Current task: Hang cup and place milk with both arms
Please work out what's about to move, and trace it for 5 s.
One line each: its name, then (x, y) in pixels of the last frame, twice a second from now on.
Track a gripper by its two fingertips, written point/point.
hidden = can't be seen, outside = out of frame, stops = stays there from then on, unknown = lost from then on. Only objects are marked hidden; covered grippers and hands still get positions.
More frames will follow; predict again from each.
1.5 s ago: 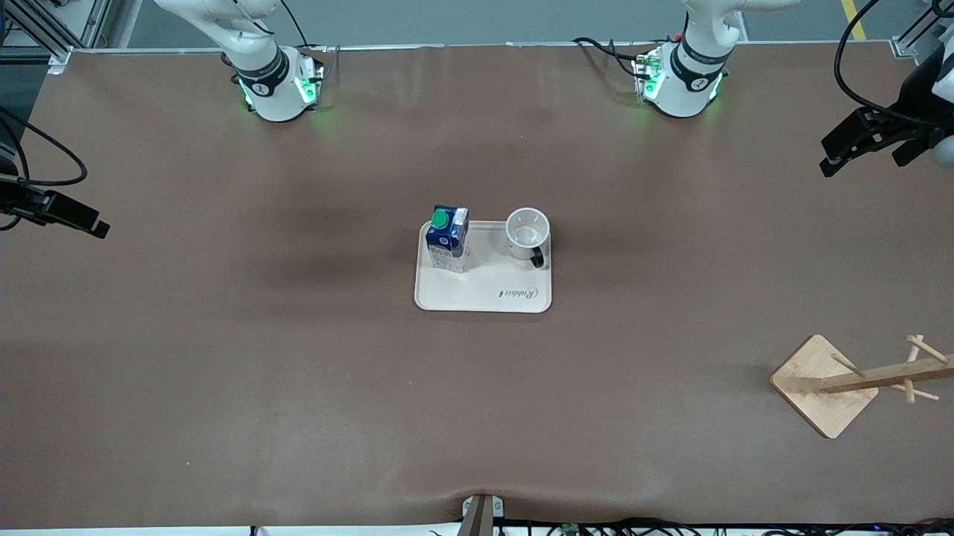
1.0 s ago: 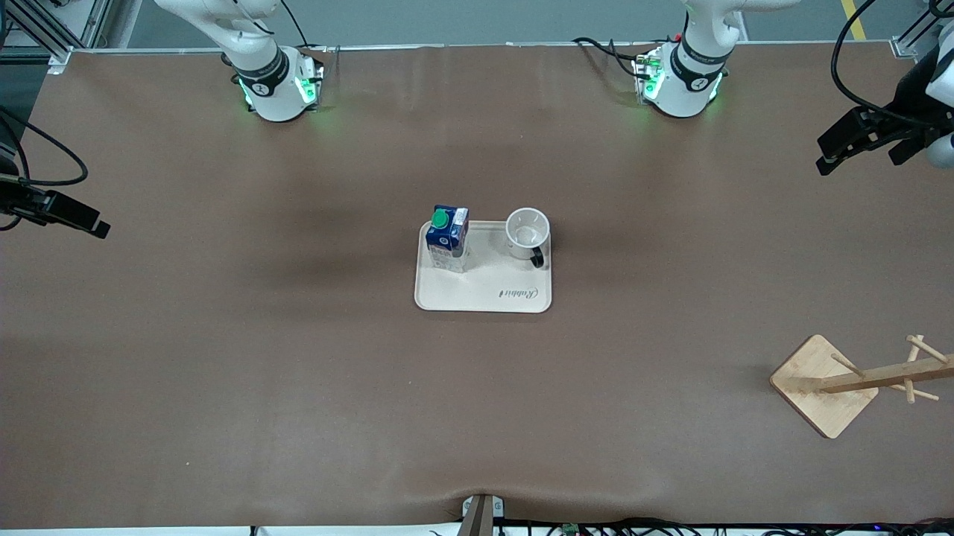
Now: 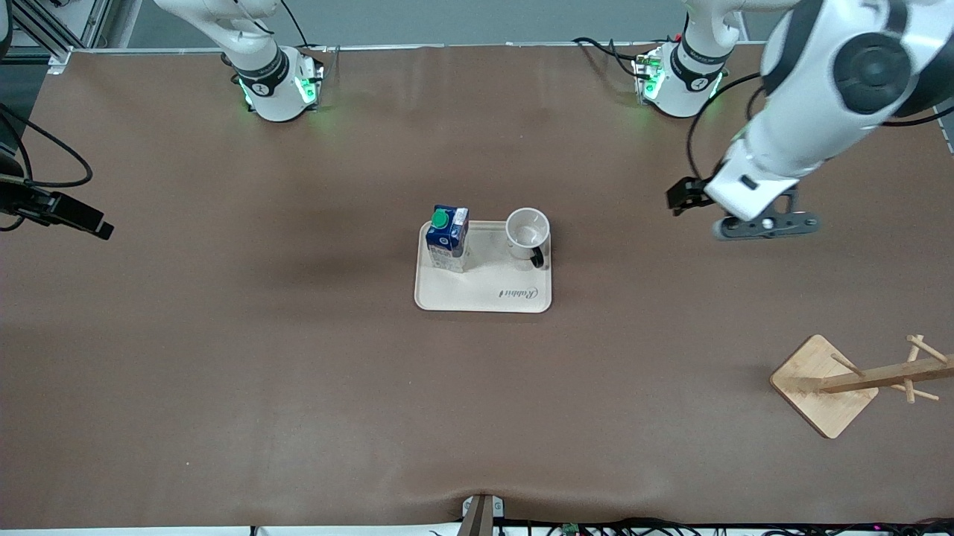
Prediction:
white smiley mug: (528, 235) (527, 236) (527, 236) (526, 237) (522, 247) (551, 266) (622, 287) (704, 299) (785, 299) (846, 303) (878, 303)
robot's left gripper: (679, 209)/(732, 206) (590, 217)/(635, 208) (531, 228)/(560, 217) (526, 230)/(545, 222) (532, 232)/(534, 232) (563, 252)/(565, 251) (638, 275)/(640, 274) (723, 289)/(725, 288) (805, 289)/(808, 289) (874, 296)/(877, 295) (901, 297)/(904, 297)
robot's right gripper: (53, 220)/(108, 233) (60, 224)/(116, 236) (59, 224)/(114, 237) (68, 229)/(123, 242) (75, 233)/(129, 246) (118, 240)/(173, 247) (212, 231)/(269, 227) (257, 227)/(311, 225) (362, 222)/(409, 229) (426, 210)/(468, 221) (426, 218)/(466, 229)

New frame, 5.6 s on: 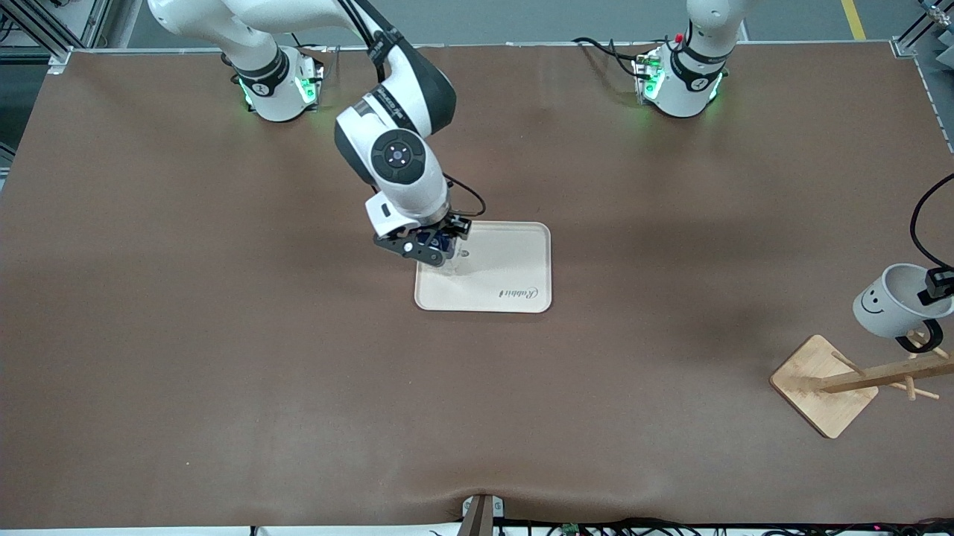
white smiley mug: (902, 305) (893, 341) (896, 341) (891, 356) (891, 356) (890, 357) (891, 354) (893, 347) (894, 345) (892, 352) (892, 354)
blue and white milk carton: (440, 243) (343, 253) (215, 277) (200, 268) (205, 263) stops
robot's left gripper: (923, 300)/(926, 300) (916, 309)/(931, 308) (899, 312)/(949, 309) (867, 281)/(924, 277) (864, 243)/(927, 238) (859, 220)/(922, 210) (833, 203)/(897, 195) (833, 187)/(898, 180) stops
robot's right gripper: (428, 226)/(452, 234) (323, 239)/(350, 247) (182, 271)/(207, 274) (167, 261)/(191, 264) (169, 249)/(192, 253) (166, 248)/(199, 253) (164, 247)/(202, 254) (157, 254)/(197, 260) (137, 281)/(180, 284) (48, 271)/(103, 276) (5, 218)/(67, 222)

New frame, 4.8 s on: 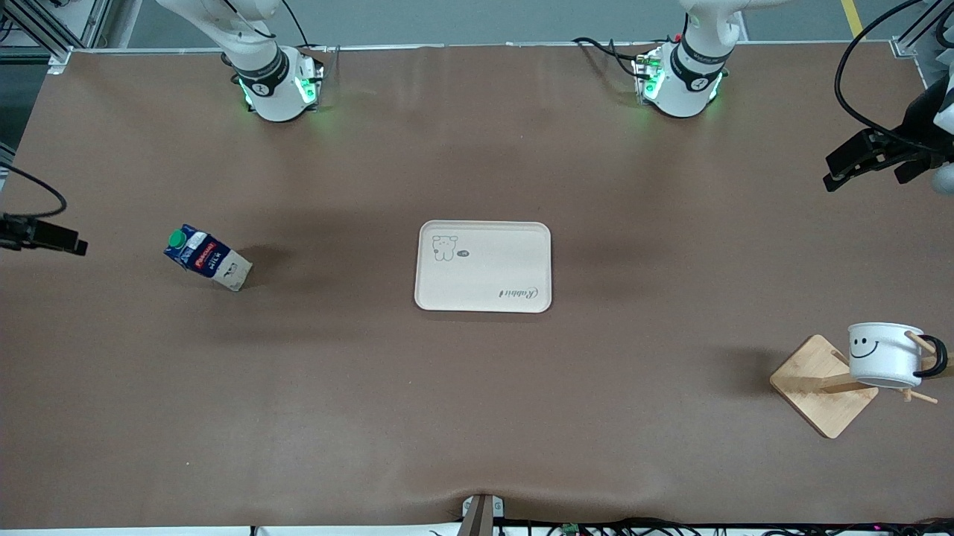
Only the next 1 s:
robot's right gripper: (23, 244)/(82, 249) (11, 166)/(73, 170) (19, 167)/(80, 171)

